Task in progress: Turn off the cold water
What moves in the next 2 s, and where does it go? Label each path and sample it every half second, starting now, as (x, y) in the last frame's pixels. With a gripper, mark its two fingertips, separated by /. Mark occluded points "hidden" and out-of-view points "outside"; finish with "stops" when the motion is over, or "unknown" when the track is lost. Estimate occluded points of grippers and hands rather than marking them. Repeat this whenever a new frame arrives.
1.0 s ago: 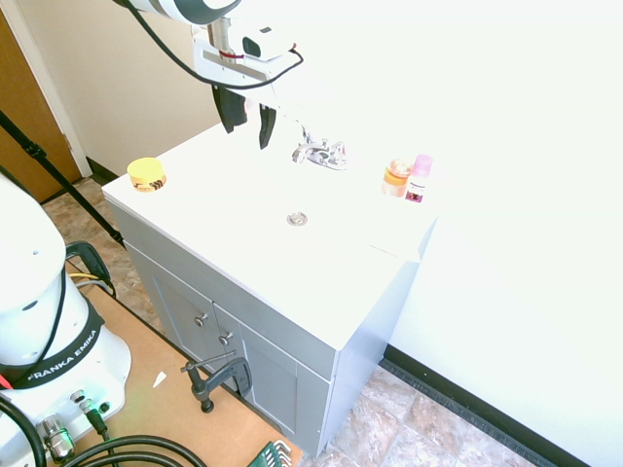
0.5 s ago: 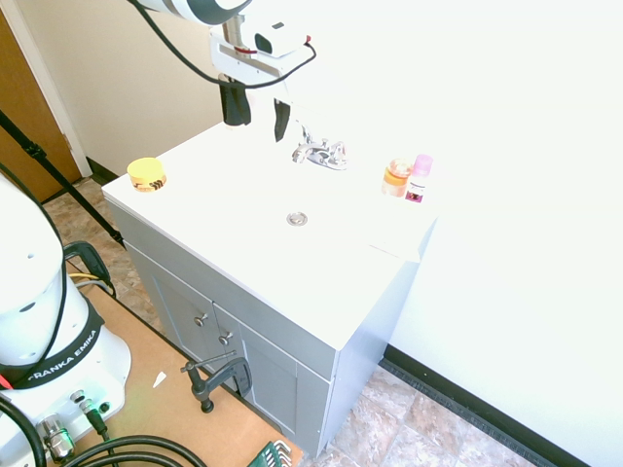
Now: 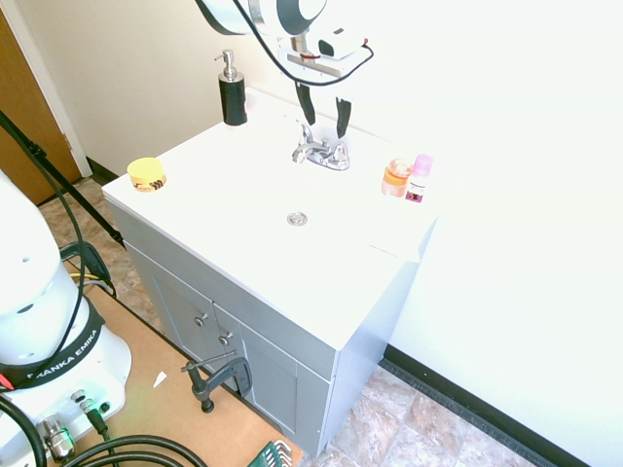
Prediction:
gripper: (343, 125)/(317, 110) (348, 142)/(324, 129) (359, 152)/(335, 139) (374, 152)/(349, 140) (374, 144)/(349, 131)

